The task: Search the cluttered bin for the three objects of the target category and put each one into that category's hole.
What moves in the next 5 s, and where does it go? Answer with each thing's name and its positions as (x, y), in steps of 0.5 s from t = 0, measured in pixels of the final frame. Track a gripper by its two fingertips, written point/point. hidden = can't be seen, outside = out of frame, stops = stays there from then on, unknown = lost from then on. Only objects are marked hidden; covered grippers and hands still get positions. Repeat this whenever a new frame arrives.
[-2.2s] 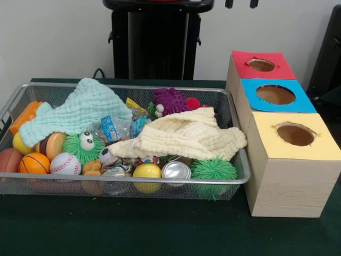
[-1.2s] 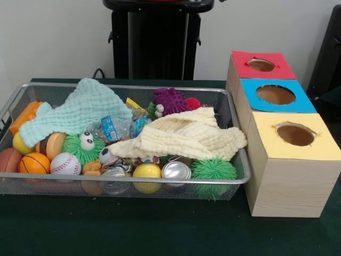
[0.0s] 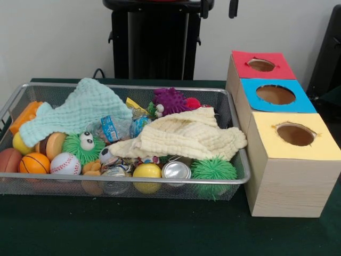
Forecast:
gripper: (225, 18)/(205, 18) (225, 25)/(205, 26) (236, 35)/(215, 36) (243, 46)/(222, 47) (252, 50)/(231, 51) (252, 50)/(230, 51) (224, 55)/(202, 56) (200, 69)/(177, 69) (198, 73)/(175, 73) (188, 82)/(165, 81) (170, 97)/(146, 96)

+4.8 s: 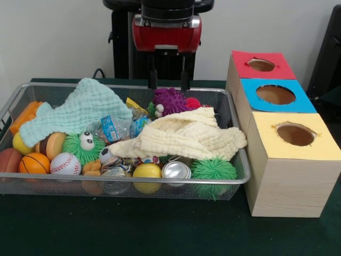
gripper: (176, 92)/(152, 92) (159, 105)/(135, 104) (154, 110)/(129, 110) (151, 111)/(126, 111) (149, 111)/(124, 111) (130, 113)/(104, 113) (125, 115)/(98, 115) (132, 117)/(105, 118) (130, 119)/(103, 120) (128, 121)/(101, 121) (113, 127)/(85, 127)

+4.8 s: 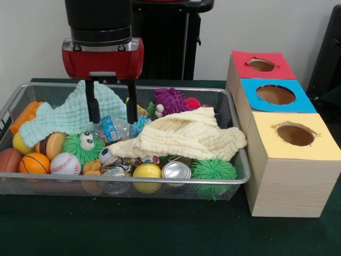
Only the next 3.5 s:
gripper: (123, 124)/(96, 124) (95, 131)/(67, 130) (85, 132)/(57, 131) (87, 133)/(59, 132) (95, 138)/(67, 138) (113, 150)/(86, 150) (118, 154)/(91, 155) (117, 154)/(90, 155)

